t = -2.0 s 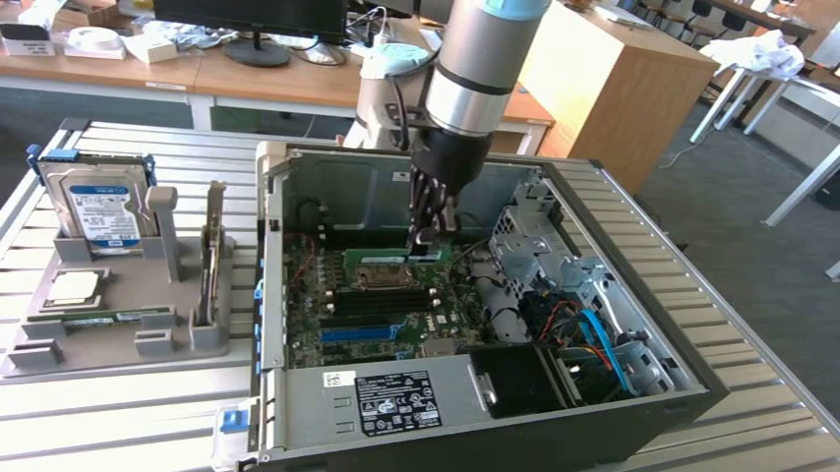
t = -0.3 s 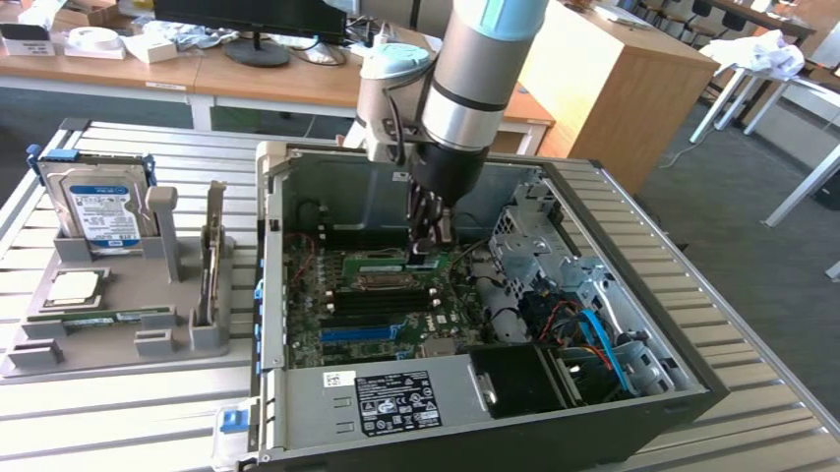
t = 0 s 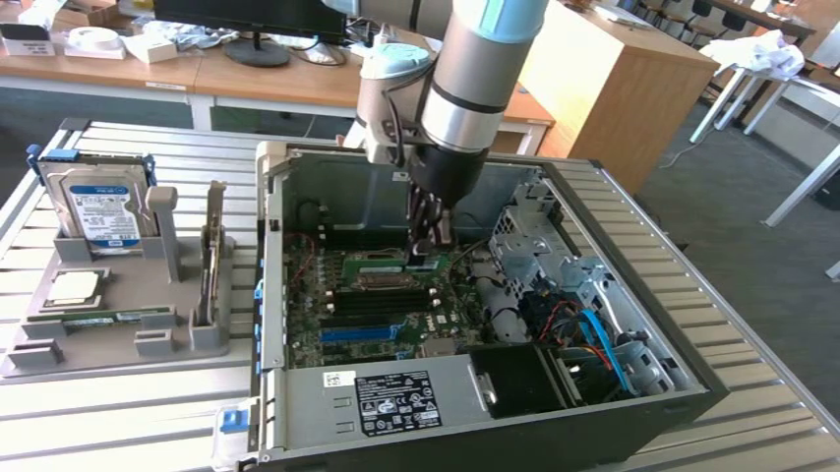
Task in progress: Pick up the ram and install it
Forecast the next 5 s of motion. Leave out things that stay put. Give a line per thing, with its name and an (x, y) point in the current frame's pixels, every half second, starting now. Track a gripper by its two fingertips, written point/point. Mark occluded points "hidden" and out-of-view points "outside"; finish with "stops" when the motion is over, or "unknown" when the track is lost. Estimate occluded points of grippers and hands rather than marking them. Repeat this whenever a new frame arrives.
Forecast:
green RAM stick: (395, 267) (394, 270) (394, 273) (392, 275) (392, 278) (391, 279) (390, 281) (390, 283) stops
gripper: (412, 262)/(412, 262) (411, 264)/(412, 265) (411, 266)/(411, 267) (410, 269)/(410, 270) (409, 272)/(409, 273) (409, 272)/(409, 273) (408, 275)/(408, 276) stops

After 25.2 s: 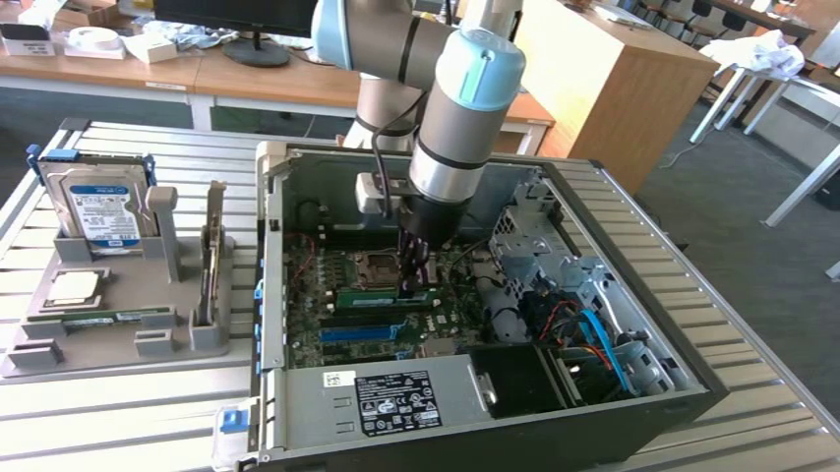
gripper: (403, 294)/(403, 295) (403, 295)/(403, 296) (403, 295)/(403, 296) (402, 293)/(403, 298) (402, 291)/(404, 300) (402, 290)/(404, 298) (405, 281)/(407, 289) (408, 270)/(410, 278) (411, 258)/(414, 266) (415, 245)/(418, 253) (419, 231)/(422, 240)

